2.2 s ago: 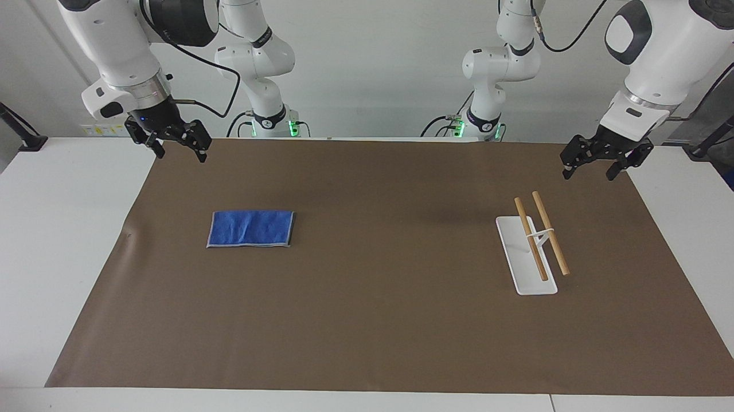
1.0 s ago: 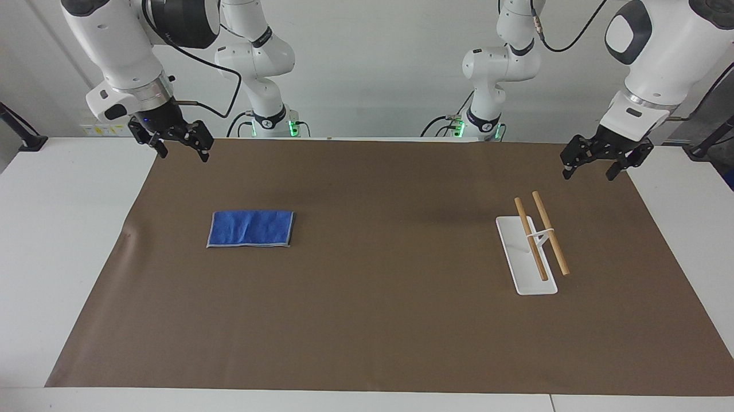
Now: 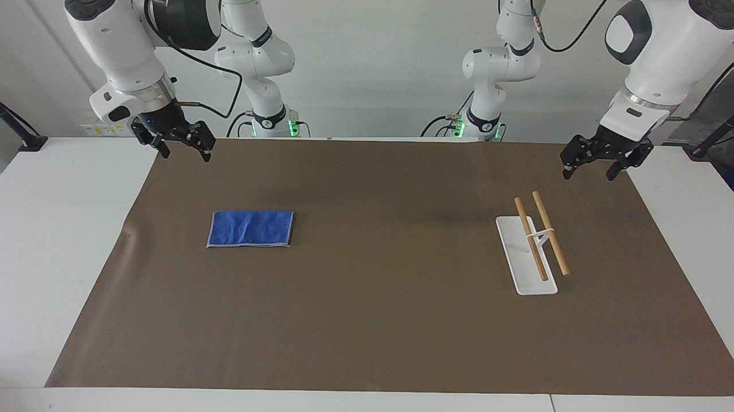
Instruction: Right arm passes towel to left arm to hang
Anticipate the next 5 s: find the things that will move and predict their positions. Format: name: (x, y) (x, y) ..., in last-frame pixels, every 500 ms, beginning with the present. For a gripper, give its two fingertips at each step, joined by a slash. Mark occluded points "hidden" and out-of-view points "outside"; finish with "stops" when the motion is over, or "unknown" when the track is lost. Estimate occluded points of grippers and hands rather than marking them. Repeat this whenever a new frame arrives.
blue towel: (250, 229) (250, 229) (250, 229) (250, 229) (250, 229) (253, 228) (256, 233) (254, 234) (271, 234) (308, 230) (356, 220)
robot's left gripper: (568, 176)/(609, 176) (568, 176)/(609, 176) (568, 176)/(609, 176) (568, 176)/(609, 176) (568, 176)/(609, 176) (568, 176)/(609, 176) (568, 176)/(608, 176) (568, 176)/(609, 176) (548, 173)/(586, 175) (473, 181)/(495, 176) (425, 189)/(433, 183)
robot's right gripper: (179, 173)/(217, 175) (214, 210)/(248, 210) (224, 223)/(255, 222) (223, 222)/(253, 220) (227, 223)/(256, 221) (238, 224)/(251, 224) (244, 222)/(247, 222) (250, 219)/(253, 218) (274, 214)/(276, 214) (304, 212)/(305, 212) (351, 205)/(351, 205)

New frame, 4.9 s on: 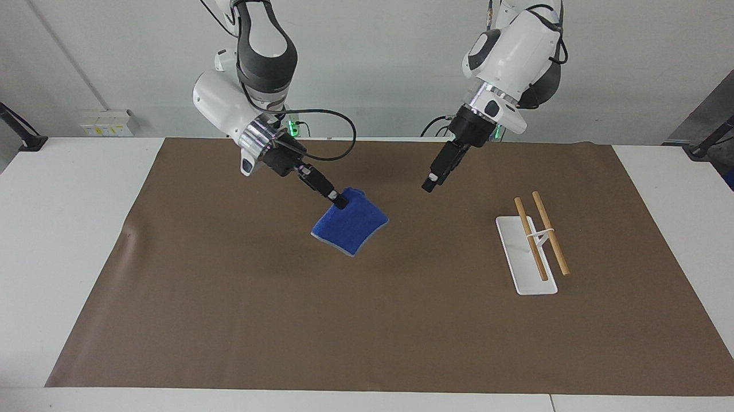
blue towel: (350, 222) (373, 216) (383, 212) (386, 214) (405, 228) (431, 241) (522, 265) (537, 264) (547, 253) (553, 246) (546, 242)
robot's left gripper: (429, 189)/(438, 183) (407, 207)/(410, 201) (411, 219)/(412, 213) (408, 220)/(408, 220) (420, 227)/(420, 226) (479, 250)/(479, 250) (548, 264)/(548, 263) (568, 260)/(568, 259) (583, 250)/(583, 250) (590, 241)/(590, 241) (574, 232)/(574, 232)
robot's right gripper: (344, 206)/(344, 206) (369, 199)/(369, 199) (377, 196)/(377, 197) (379, 196)/(379, 196) (369, 201)/(368, 202) (315, 223)/(323, 216) (268, 239)/(295, 229) (217, 226)/(254, 216) (174, 182)/(215, 182) (162, 147)/(199, 154) (161, 148)/(198, 155)

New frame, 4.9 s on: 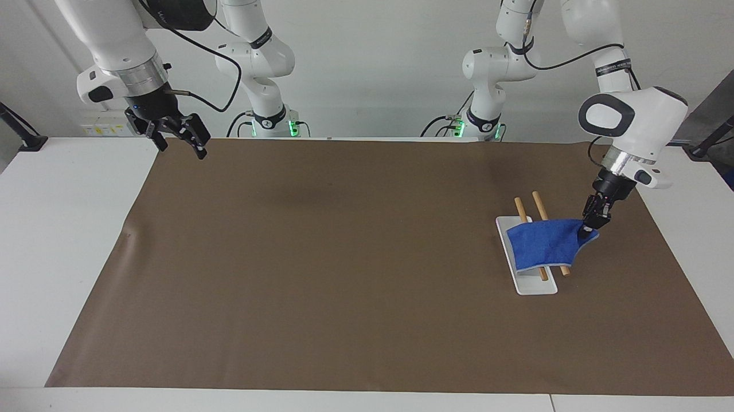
blue towel: (548, 244) (539, 239) (535, 238) stops
robot's left gripper: (579, 235)/(579, 234) (565, 228)/(565, 228) (566, 231)/(564, 221) (572, 229)/(575, 216) (601, 211)/(613, 197) (600, 175)/(620, 163) (560, 163)/(590, 155) (555, 160)/(588, 154) (562, 165)/(597, 160) stops

